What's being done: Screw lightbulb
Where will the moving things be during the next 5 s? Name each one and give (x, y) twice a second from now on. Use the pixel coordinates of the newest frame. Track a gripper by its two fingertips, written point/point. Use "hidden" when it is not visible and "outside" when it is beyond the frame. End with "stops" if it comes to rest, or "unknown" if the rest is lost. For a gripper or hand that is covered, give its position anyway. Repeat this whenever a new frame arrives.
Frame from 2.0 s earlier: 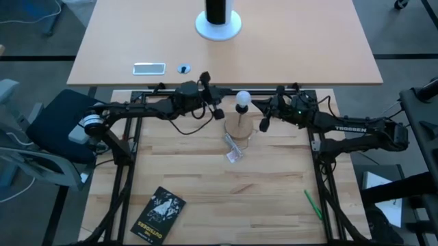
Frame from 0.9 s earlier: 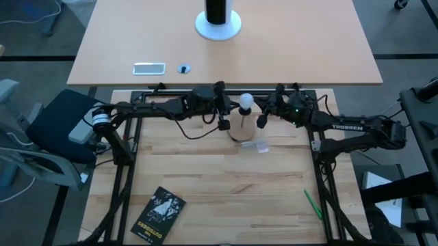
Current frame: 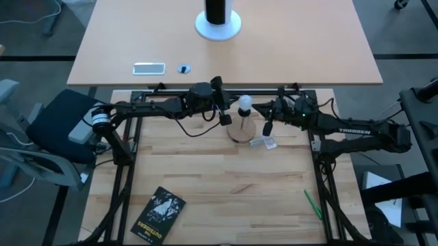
robot's left gripper: (241, 99)/(241, 99) (241, 101)/(241, 101) (241, 102)/(241, 102) (240, 103)/(240, 103) (239, 106)/(239, 106) (237, 104)/(237, 104) (239, 100)/(239, 100) (240, 108)/(240, 108) (235, 107)/(235, 107) stops
robot's right gripper: (251, 105)/(251, 105) (249, 105)/(249, 105) (249, 105)/(249, 105) (250, 104)/(250, 104) (252, 102)/(252, 102) (258, 108)/(258, 108) (254, 108)/(255, 107) (251, 104)/(251, 104) (253, 105)/(253, 105) (249, 112)/(251, 108) (248, 115)/(252, 106)

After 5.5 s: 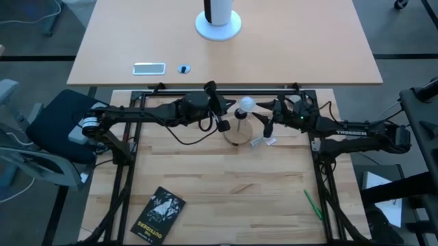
white light bulb: (246, 105) (246, 105) (246, 106) (245, 106) (246, 103) (233, 124) (226, 128) (228, 132) (236, 140) (244, 147) (246, 148)
lamp with round wooden base: (238, 128) (238, 128) (238, 128) (238, 128) (237, 128) (237, 128) (232, 128) stops
robot's left gripper: (236, 100)/(236, 100) (233, 107)/(233, 107) (234, 106)/(234, 106) (236, 110)/(236, 110) (233, 111)/(233, 111) (203, 131)/(203, 131) (192, 133)/(192, 133) (192, 132)/(192, 132) (199, 140)/(199, 140) (200, 128)/(200, 128) (177, 136)/(177, 136)
robot's right gripper: (252, 113)/(255, 105) (249, 115)/(252, 107) (243, 115)/(246, 106) (236, 111)/(239, 102) (238, 107)/(240, 102) (229, 132)/(229, 127) (223, 133)/(223, 128) (229, 130)/(229, 124) (245, 150)/(245, 145) stops

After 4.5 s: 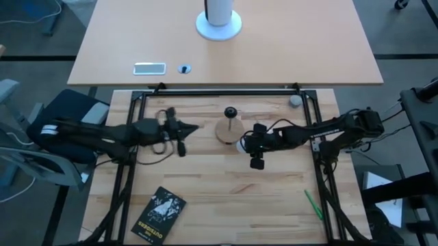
white light bulb: (244, 147) (246, 148) (249, 149) (252, 151) stops
robot's left gripper: (200, 128)/(200, 128) (177, 136)/(177, 136) (174, 138)/(174, 138) (175, 138)/(175, 138) (177, 140)/(177, 140) (181, 143)/(181, 143) (183, 146)/(183, 146) (184, 149)/(184, 149) stops
robot's right gripper: (246, 152)/(246, 146) (242, 150)/(243, 145) (253, 157)/(254, 152) (253, 160)/(254, 151) (255, 153)/(256, 143) (284, 164)/(281, 154) (289, 165)/(287, 158) (284, 168)/(283, 164) stops

